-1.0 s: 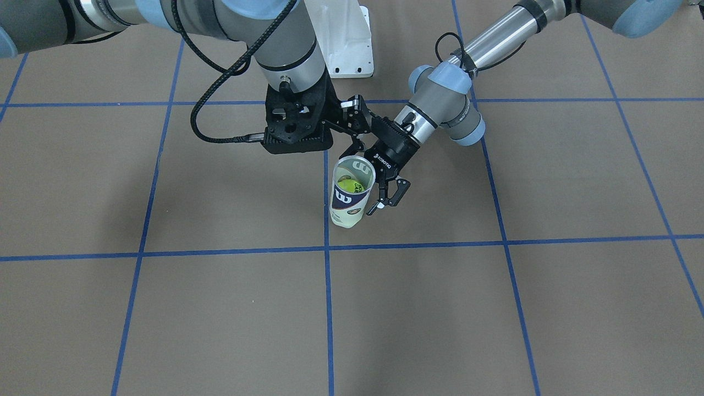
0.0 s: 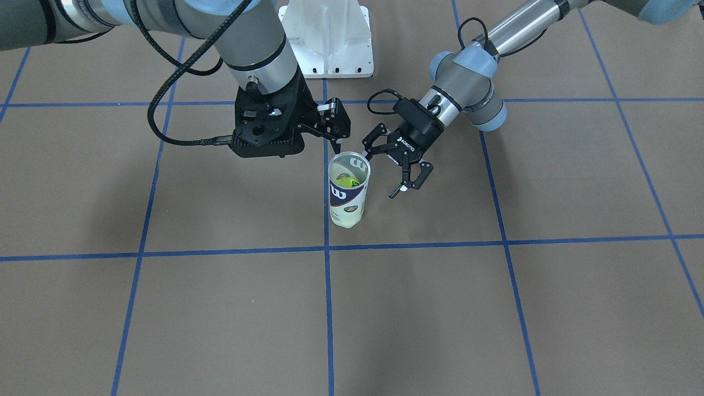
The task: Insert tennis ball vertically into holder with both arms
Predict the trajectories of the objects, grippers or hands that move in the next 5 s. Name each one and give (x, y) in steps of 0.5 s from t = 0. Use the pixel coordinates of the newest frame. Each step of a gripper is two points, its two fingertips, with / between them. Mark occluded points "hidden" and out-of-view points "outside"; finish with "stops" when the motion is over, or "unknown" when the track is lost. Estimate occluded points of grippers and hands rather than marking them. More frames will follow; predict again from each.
robot's left gripper: (388, 197)/(359, 170) (418, 171)/(390, 143) (509, 177)/(468, 157) (596, 197)/(546, 188) outside/(659, 207) outside outside outside outside outside outside
robot's right gripper: (338, 152)/(288, 156) (294, 164)/(244, 168) (211, 189)/(160, 195) (117, 210)/(62, 219) outside outside outside outside outside stops

